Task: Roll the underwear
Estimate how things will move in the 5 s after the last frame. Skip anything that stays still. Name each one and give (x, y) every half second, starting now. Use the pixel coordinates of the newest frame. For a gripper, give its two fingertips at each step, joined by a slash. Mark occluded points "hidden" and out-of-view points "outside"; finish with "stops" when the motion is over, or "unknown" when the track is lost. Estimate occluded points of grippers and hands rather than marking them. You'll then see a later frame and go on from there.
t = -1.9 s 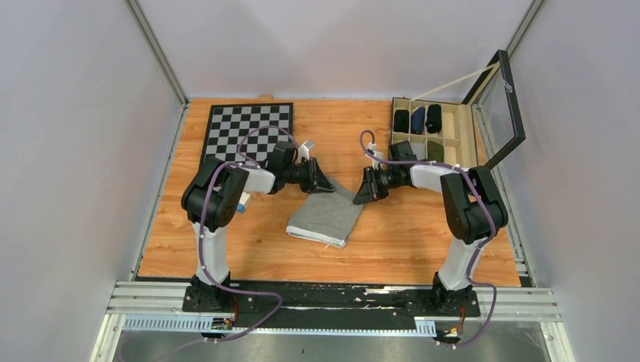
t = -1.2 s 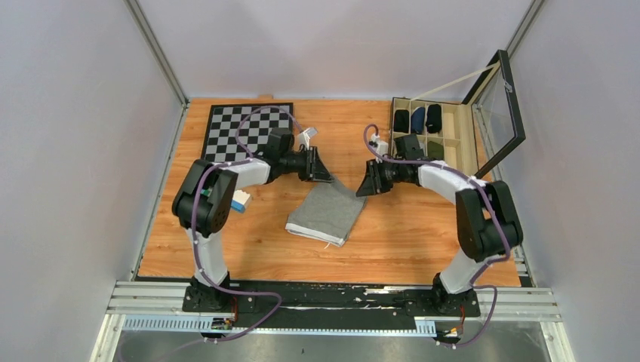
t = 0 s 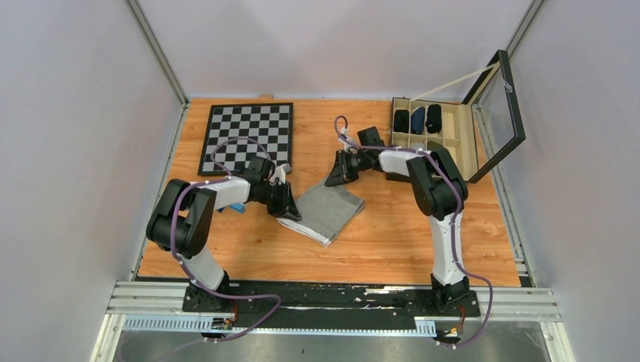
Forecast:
robot's left gripper: (298, 217)/(300, 217) (298, 191)/(302, 193) (291, 208)/(294, 207) (288, 196)/(291, 195) (287, 196)/(292, 196) (288, 212)/(291, 217) (291, 222)/(293, 225) (290, 228)/(292, 232) (287, 214)/(289, 224) (273, 202)/(282, 217) (276, 200)/(281, 216)
robot's right gripper: (328, 183)/(329, 183) (336, 169)/(339, 168) (329, 173)/(330, 173) (335, 180)/(336, 180) (347, 171)/(351, 169) (379, 204)/(383, 199) (388, 201)/(392, 197) (388, 200)/(392, 195) (369, 198)/(372, 193) (345, 203)/(346, 201) (341, 208)/(342, 208)

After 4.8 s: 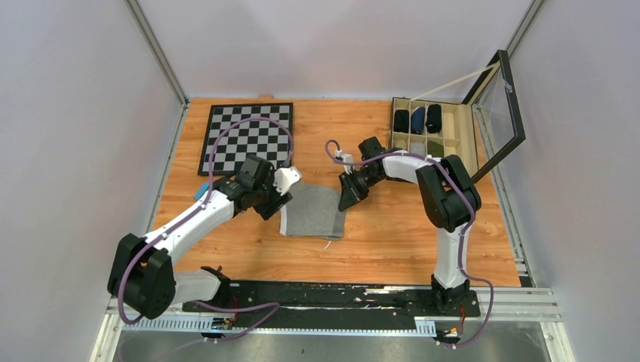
grey underwear with white waistband: (314, 211) (316, 211) (316, 211) (316, 211) (318, 211) (319, 212) (320, 213) (320, 215) (319, 219) (319, 222) (317, 224)
robot's left gripper: (267, 198)/(276, 211) (289, 223)/(286, 237) (289, 229)/(285, 239) (288, 232)/(287, 235) (293, 235)/(293, 235) (300, 238)/(300, 238) (301, 239)/(301, 239) (301, 239)/(301, 239) (297, 243)/(297, 243) (297, 239)/(297, 239) (296, 214)/(296, 214)
robot's right gripper: (340, 209)/(341, 208) (363, 181)/(367, 177) (421, 193)/(430, 188) (404, 198)/(410, 192) (362, 231)/(362, 221) (351, 243)/(350, 230) (346, 241)/(344, 231) (342, 234)/(341, 231) (342, 238)/(342, 237) (345, 241)/(344, 240) (342, 218)/(342, 217)

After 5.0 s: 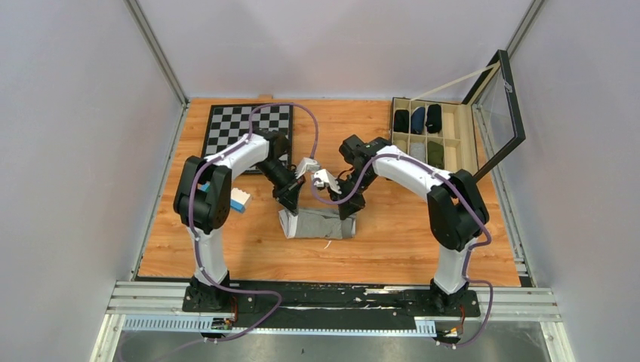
grey underwear with white waistband: (317, 224) (316, 222) (316, 221) (316, 219) (316, 217) (317, 217) (317, 217) (318, 216) (318, 215) (320, 212) (322, 210)
robot's left gripper: (296, 215)/(296, 215) (295, 213)/(295, 213) (295, 213)/(295, 213) (294, 209)/(295, 210) (279, 179)/(283, 183) (268, 186)/(268, 186) (286, 230)/(295, 228) (287, 226)/(296, 222) (294, 189)/(300, 189) (279, 175)/(290, 177) (288, 208)/(298, 207)
robot's right gripper: (342, 218)/(342, 217) (342, 214)/(341, 214) (341, 214)/(341, 213) (341, 214)/(341, 211) (341, 211)/(342, 208) (351, 190)/(354, 181) (349, 206)/(352, 195) (348, 208)/(350, 202) (349, 225)/(351, 223) (350, 218)/(356, 212) (342, 223)/(349, 219)

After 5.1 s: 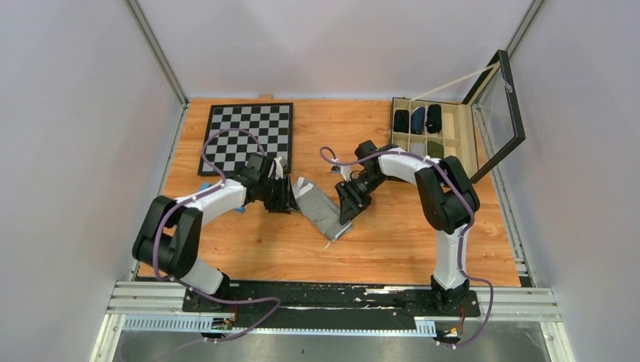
robot's left gripper: (291, 210)/(299, 209) (307, 191)/(312, 191) (297, 185)/(306, 187) (310, 221)/(310, 237) (323, 237)/(320, 251) (325, 236)/(322, 249) (332, 239)/(330, 244) (328, 233)/(328, 233) stops
robot's right gripper: (342, 222)/(348, 219) (340, 233)/(343, 233) (347, 227)/(357, 222) (401, 182)/(415, 174) (407, 186)/(421, 179) (405, 186)/(418, 179) (404, 186)/(417, 181) (402, 182)/(413, 173) (353, 232)/(351, 215) (338, 251)/(332, 233) (328, 244)/(327, 239)

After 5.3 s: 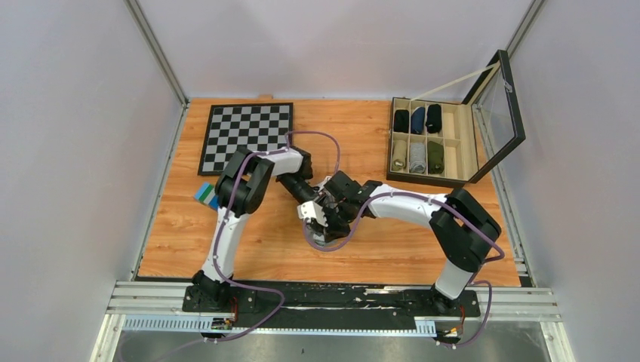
robot's left gripper: (321, 233)/(321, 233) (294, 209)/(295, 213) (307, 217)/(305, 230) (324, 226)/(320, 236) (322, 220)/(320, 229) (322, 226)/(322, 228) (322, 226)/(321, 228) (319, 228)/(319, 230) (322, 225)/(322, 227) stops
robot's right gripper: (326, 240)/(326, 239) (328, 231)/(328, 231) (328, 226)/(328, 226) (328, 226)/(328, 226) (328, 226)/(328, 225) (327, 221)/(329, 220) (322, 208)/(325, 207) (324, 207)/(328, 206) (343, 182)/(347, 180) (397, 152)/(405, 144) (357, 213)/(357, 206)

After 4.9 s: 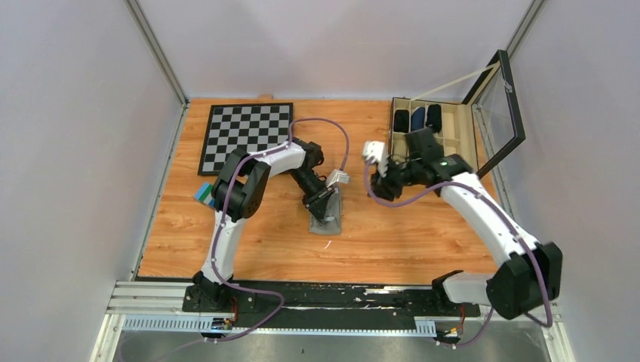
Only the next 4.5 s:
robot's left gripper: (324, 225)/(324, 225) (324, 227)/(324, 227) (323, 227)/(324, 227) (317, 224)/(318, 224) (281, 198)/(284, 202) (298, 216)/(295, 235) (321, 213)/(317, 230) (322, 220)/(321, 225) (326, 229)/(326, 229) (325, 229)/(325, 229)
robot's right gripper: (368, 195)/(370, 187) (335, 244)/(332, 235) (333, 238)/(330, 227) (330, 237)/(327, 225) (324, 226)/(323, 222) (328, 223)/(328, 221) (328, 224)/(328, 222) (328, 224)/(329, 223) (346, 209)/(348, 204) (384, 192)/(387, 183)

